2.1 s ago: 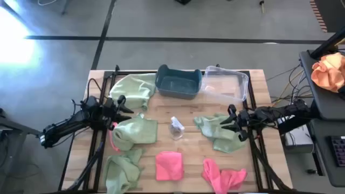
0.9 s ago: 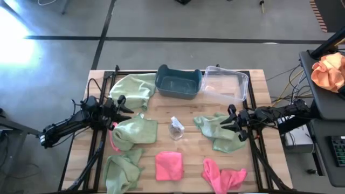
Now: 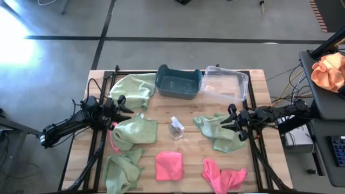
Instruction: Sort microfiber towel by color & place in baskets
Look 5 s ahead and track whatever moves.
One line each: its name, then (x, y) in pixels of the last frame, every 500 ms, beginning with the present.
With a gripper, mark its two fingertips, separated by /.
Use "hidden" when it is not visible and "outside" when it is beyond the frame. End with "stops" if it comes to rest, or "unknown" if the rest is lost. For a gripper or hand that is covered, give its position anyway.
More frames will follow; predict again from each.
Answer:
robot's left gripper: (134, 113)/(132, 118) (134, 113)/(132, 118) (134, 113)/(132, 118) (135, 108)/(133, 112) (129, 97)/(128, 102) (119, 93)/(118, 98) (114, 90)/(112, 94) (122, 95)/(118, 100) (131, 104)/(128, 108) (128, 106)/(126, 109) (130, 100)/(130, 103)
robot's right gripper: (221, 127)/(220, 124) (221, 127)/(220, 125) (219, 120)/(219, 118) (219, 117)/(219, 116) (219, 112)/(219, 111) (220, 108)/(220, 107) (228, 103)/(227, 102) (224, 108)/(223, 106) (226, 114)/(226, 112) (228, 114)/(229, 111) (229, 113)/(229, 111)

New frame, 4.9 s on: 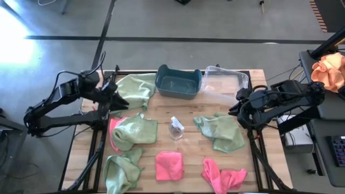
robot's left gripper: (130, 104)/(129, 108) (119, 93)/(121, 97) (121, 94)/(123, 98) (124, 95)/(126, 99) (125, 97)/(127, 101) (127, 97)/(129, 101) (129, 97)/(131, 100) (131, 99)/(132, 103) (131, 100)/(133, 104) (135, 99)/(136, 103) (135, 99)/(136, 101)

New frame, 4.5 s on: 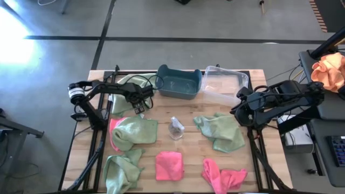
light green towel: (132, 92) (131, 92) (131, 92) (136, 91) (153, 80) (168, 69) (176, 67) (179, 69) (179, 73) (179, 76) (180, 81)
robot's left gripper: (135, 99)/(136, 103) (135, 99)/(136, 101) (133, 100)/(133, 101) (141, 88)/(141, 88) (151, 62)/(151, 62) (166, 48)/(166, 48) (175, 50)/(175, 50) (180, 48)/(180, 48) (173, 53)/(173, 53) (173, 52)/(174, 54) (170, 50)/(172, 53)

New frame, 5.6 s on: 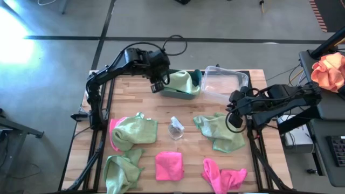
light green towel: (134, 132) (134, 132) (134, 132) (134, 132) (134, 132) (134, 132) (135, 132) (137, 129) (140, 125) stops
robot's left gripper: (158, 73)/(159, 76) (142, 79)/(143, 82) (134, 98)/(135, 100) (131, 116)/(132, 119) (130, 133)/(131, 135) (128, 136)/(129, 139) (129, 135)/(130, 140) (132, 134)/(134, 141) (137, 130)/(138, 135) (140, 133)/(140, 134) (142, 128)/(142, 128)

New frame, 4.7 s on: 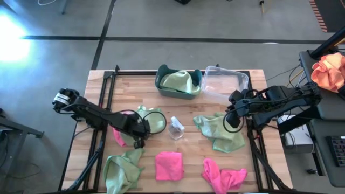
light green towel: (143, 124) (142, 125) (147, 112) (155, 95) (163, 78) (169, 78) (174, 83) stops
robot's left gripper: (142, 133)/(142, 133) (143, 120)/(143, 120) (146, 87)/(146, 87) (153, 61)/(153, 61) (163, 55)/(163, 55) (180, 67)/(180, 68) (177, 60)/(179, 63) (173, 63)/(175, 67) (178, 76)/(180, 80) (179, 74)/(182, 77) (179, 71)/(182, 74)

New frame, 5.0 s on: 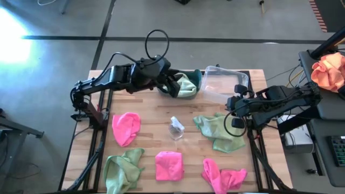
robot's left gripper: (179, 71)/(182, 74) (166, 95)/(168, 99) (153, 105)/(153, 109) (145, 110)/(145, 114) (136, 114)/(137, 118) (127, 116)/(127, 120) (123, 116)/(124, 119) stops
robot's right gripper: (225, 109)/(225, 106) (224, 109)/(225, 106) (221, 110)/(223, 108) (219, 111)/(220, 108) (217, 107)/(219, 105) (217, 107)/(219, 105) (217, 107)/(218, 105) (217, 107)/(219, 105) (218, 107)/(219, 105) (221, 107)/(222, 105) (221, 107)/(223, 104)

